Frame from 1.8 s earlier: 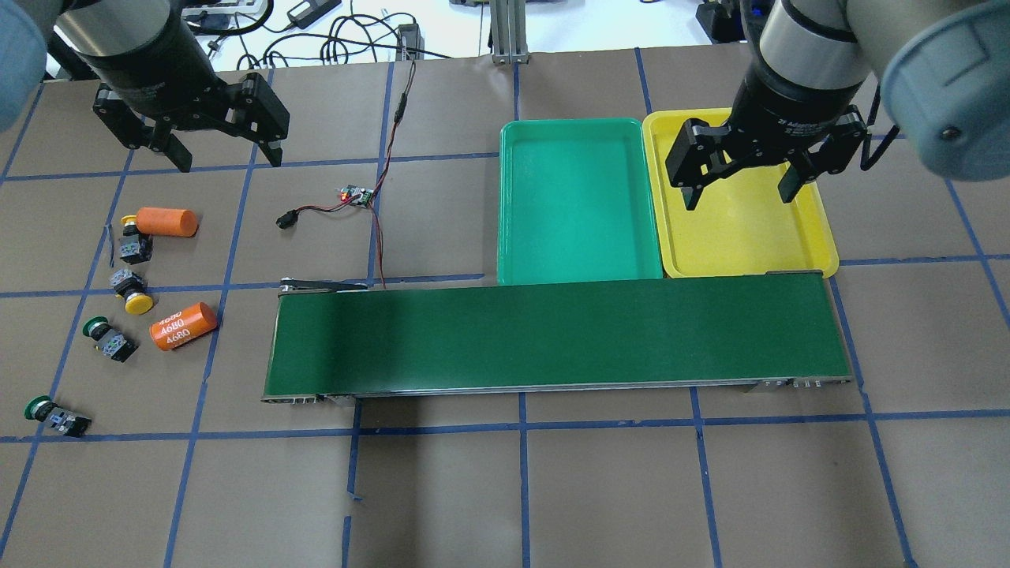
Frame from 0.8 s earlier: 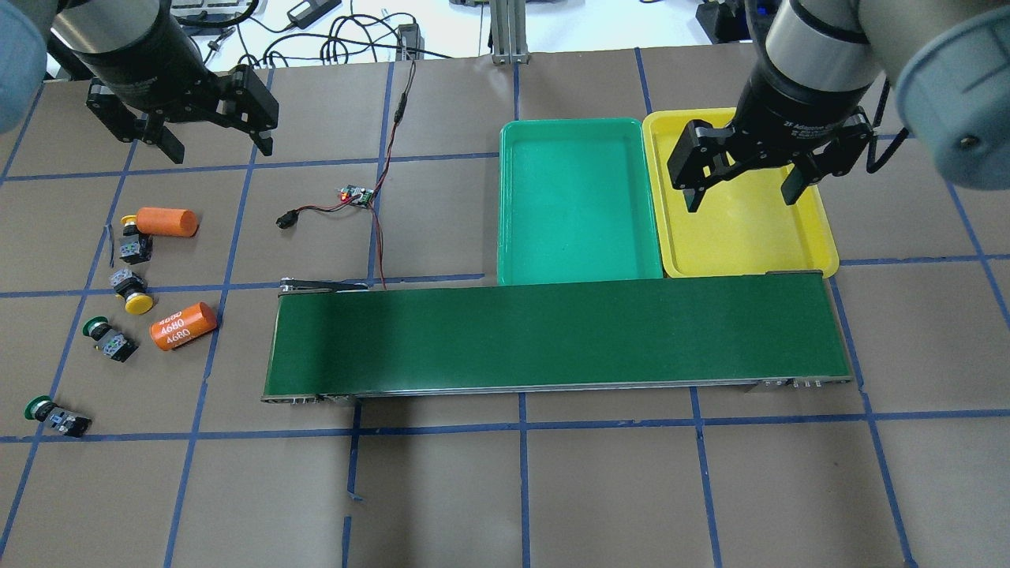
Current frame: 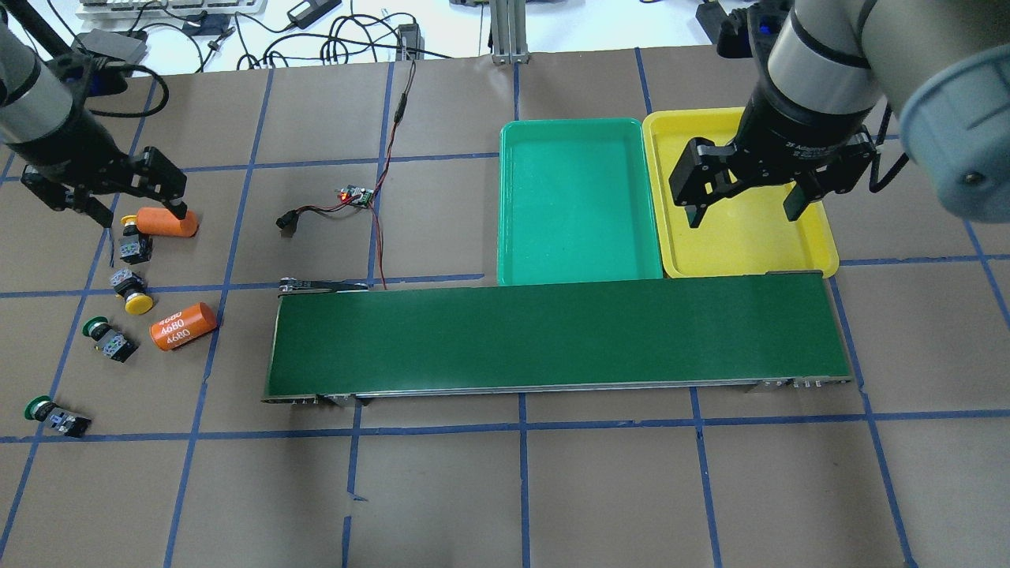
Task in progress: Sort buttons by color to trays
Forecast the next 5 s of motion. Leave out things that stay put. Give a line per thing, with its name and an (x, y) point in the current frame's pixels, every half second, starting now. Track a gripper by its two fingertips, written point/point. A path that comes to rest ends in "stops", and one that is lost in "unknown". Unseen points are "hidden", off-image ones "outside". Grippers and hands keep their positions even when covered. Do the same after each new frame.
robot's left gripper: (115, 221)/(184, 214) (127, 292)/(186, 281) (136, 310)/(192, 301) (140, 319)/(195, 305) (148, 318)/(201, 302) (154, 318)/(206, 301) (151, 315)/(203, 297) (156, 321)/(207, 302) stops
robot's right gripper: (694, 218)/(783, 213) (695, 214)/(784, 209) (696, 198)/(785, 193) (691, 175)/(779, 171) stops

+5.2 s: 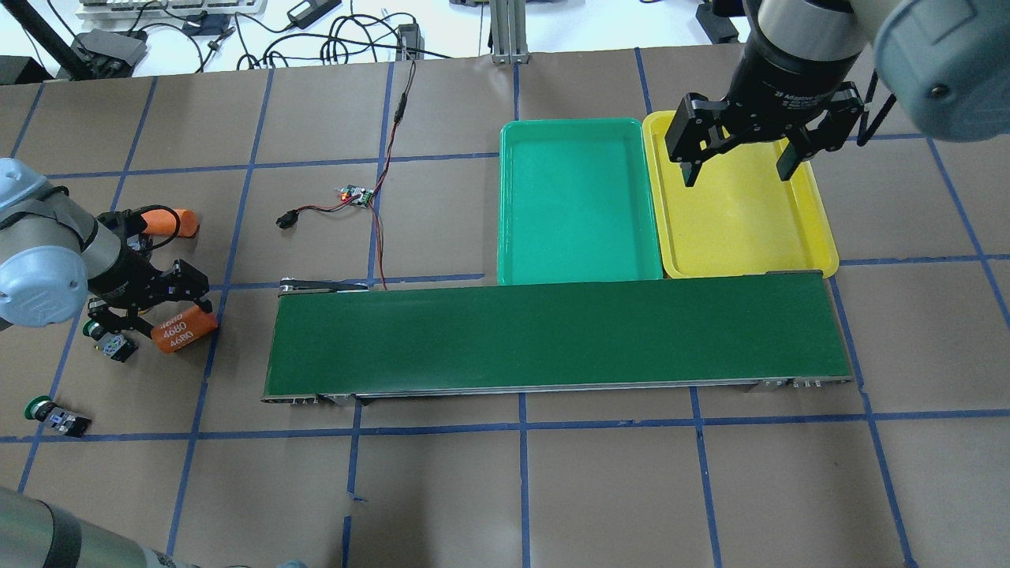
orange cylinder marked 4680: (185, 328) (179, 326) (206, 329) (252, 334) (299, 340) (315, 339) (326, 326) (339, 322) (352, 327) (365, 328) (378, 328)
robot's left gripper: (157, 333)/(208, 309) (161, 334)/(209, 312) (163, 315)/(216, 299) (241, 308)/(296, 304) (281, 334)/(335, 335) (288, 336)/(345, 332) (281, 309)/(341, 302) (229, 271)/(290, 262) (145, 279)/(201, 274) (96, 292)/(144, 299) (81, 295)/(123, 312)
robot's right gripper: (690, 178)/(777, 174) (691, 178)/(778, 174) (691, 178)/(778, 174) (692, 179)/(779, 175) (692, 179)/(779, 175) (692, 181)/(779, 177) (691, 199)/(776, 195) (673, 298)/(746, 294) (658, 327)/(724, 323) (656, 321)/(721, 318) (654, 309)/(719, 306)

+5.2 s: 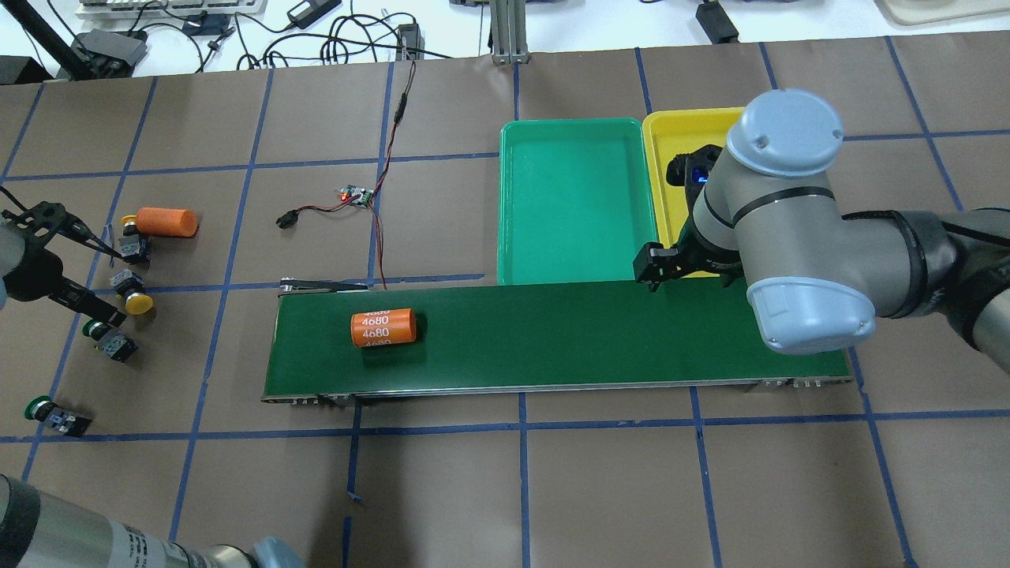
orange cylinder marked 4680: (383, 328) (397, 328) (410, 327) (423, 327) (436, 326) (448, 325) (461, 325) (474, 324) (488, 323) (501, 323) (512, 323)
green push button: (109, 338) (109, 338) (108, 338) (107, 340) (106, 341) (107, 342) (105, 341) (100, 335) (122, 312) (190, 291) (272, 307)
robot's left gripper: (83, 300)/(121, 320) (94, 319)/(129, 339) (99, 326)/(133, 346) (93, 327)/(128, 347) (85, 322)/(120, 343) (92, 326)/(125, 348) (96, 326)/(127, 349) (89, 321)/(119, 342) (94, 303)/(132, 317) (170, 284)/(216, 286) (260, 309)/(311, 302)
robot's right gripper: (654, 284)/(720, 281) (658, 266)/(725, 263) (659, 269)/(726, 267) (657, 269)/(725, 269) (652, 270)/(720, 270) (639, 270)/(706, 270) (604, 287)/(670, 278) (595, 302)/(654, 275) (604, 313)/(648, 268) (625, 314)/(649, 257) (680, 303)/(689, 243)

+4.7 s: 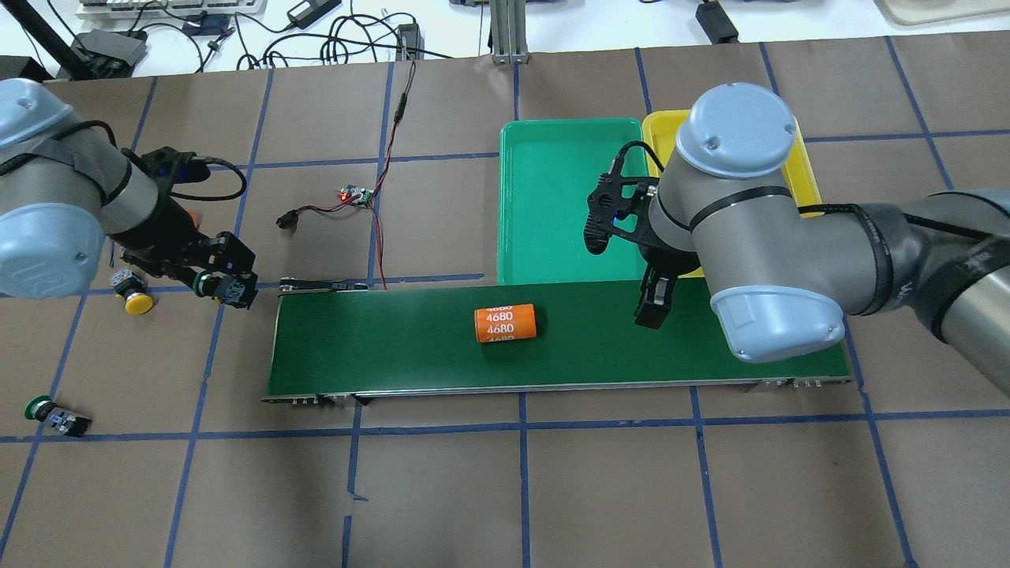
orange cylinder marked 4680: (505, 323) (516, 322) (529, 322) (542, 322) (555, 322) (568, 322) (580, 322) (592, 323) (605, 327) (616, 327) (629, 325)
green push button: (224, 287) (297, 317) (316, 324) (329, 328) (342, 330) (354, 329) (366, 328) (378, 328) (390, 328) (400, 328) (413, 327)
robot's left gripper: (203, 286)/(251, 285) (279, 320)/(329, 311) (298, 329)/(349, 321) (292, 322)/(350, 313) (255, 305)/(314, 295) (161, 315)/(220, 311) (56, 355)/(109, 362) (28, 370)/(71, 389) (23, 384)/(61, 407) (32, 388)/(70, 410) (45, 403)/(84, 421)
robot's right gripper: (641, 311)/(657, 251) (704, 302)/(711, 243) (737, 309)/(743, 251) (737, 327)/(739, 268) (737, 336)/(735, 277) (734, 335)/(732, 276) (733, 327)/(731, 269) (732, 329)/(730, 270) (723, 328)/(719, 268) (720, 329)/(716, 270) (718, 344)/(713, 285)

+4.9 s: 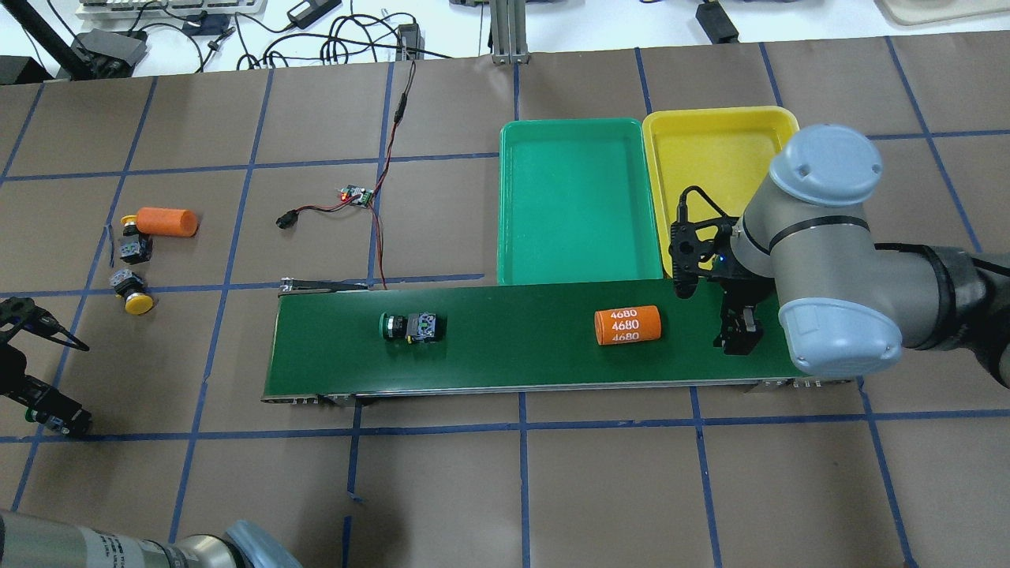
orange cylinder marked 4680: (628, 325) (641, 325) (653, 324) (664, 323) (676, 323) (687, 323) (700, 323) (714, 322) (728, 322) (738, 322) (751, 322)
green push button: (412, 327) (423, 327) (435, 327) (446, 326) (458, 326) (469, 325) (482, 325) (495, 324) (507, 323) (518, 323) (530, 323)
green push button: (57, 415) (58, 418) (58, 418) (87, 395) (143, 353) (200, 311) (272, 310) (309, 325) (321, 333) (332, 336) (344, 334)
robot's left gripper: (45, 401)/(84, 420) (47, 410)/(86, 429) (44, 414)/(81, 431) (39, 399)/(76, 415) (79, 345)/(120, 357) (170, 302)/(214, 303) (262, 310)/(309, 310) (290, 326)/(339, 324) (296, 332)/(348, 330) (273, 297)/(332, 295) (191, 274)/(246, 274)
robot's right gripper: (718, 341)/(713, 282) (715, 362)/(710, 303) stops

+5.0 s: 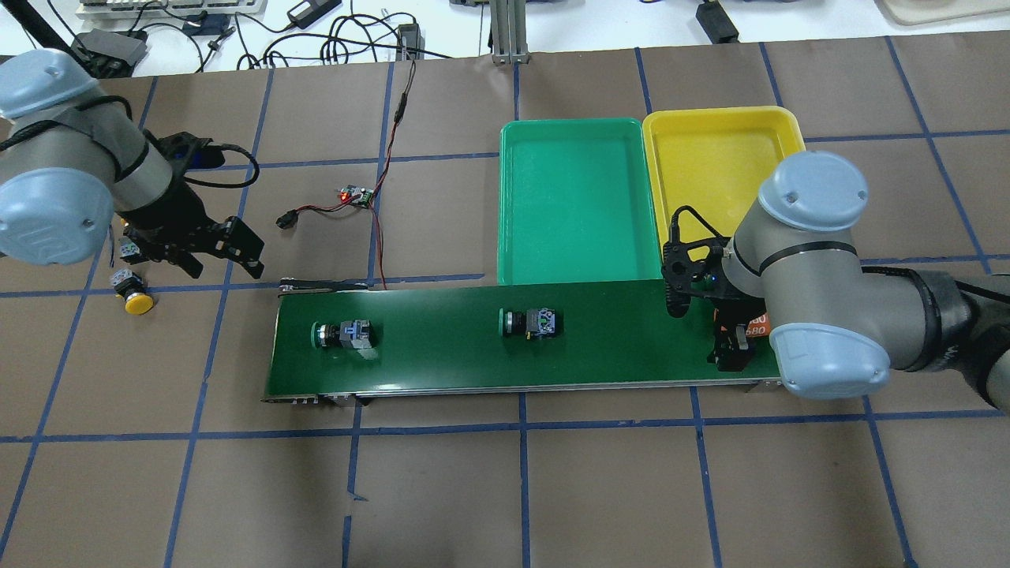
orange cylinder marked 4680: (750, 322) (763, 321) (776, 320) (787, 320) (799, 320) hidden hidden hidden hidden hidden hidden
green push button: (529, 323) (540, 323) (552, 322) (565, 321) (578, 320) (590, 320) (602, 320) (614, 319) (627, 319) (641, 318) (654, 317)
green push button: (342, 334) (354, 334) (365, 334) (378, 334) (391, 333) (404, 333) (416, 333) (428, 331) (441, 331) (455, 331) (469, 330)
yellow push button: (133, 292) (133, 292) (133, 292) (133, 292) (133, 292) (133, 292) (133, 292) (140, 290) (163, 293) (205, 300) (269, 310)
robot's left gripper: (201, 274)/(257, 273) (120, 272)/(170, 275) (98, 285)/(140, 295) (101, 273)/(133, 298) (107, 271)/(134, 300) (109, 277)/(135, 306) (117, 282)/(141, 309) (118, 284)/(140, 306) (131, 299)/(164, 312) (188, 300)/(232, 301) (263, 319)/(310, 313)

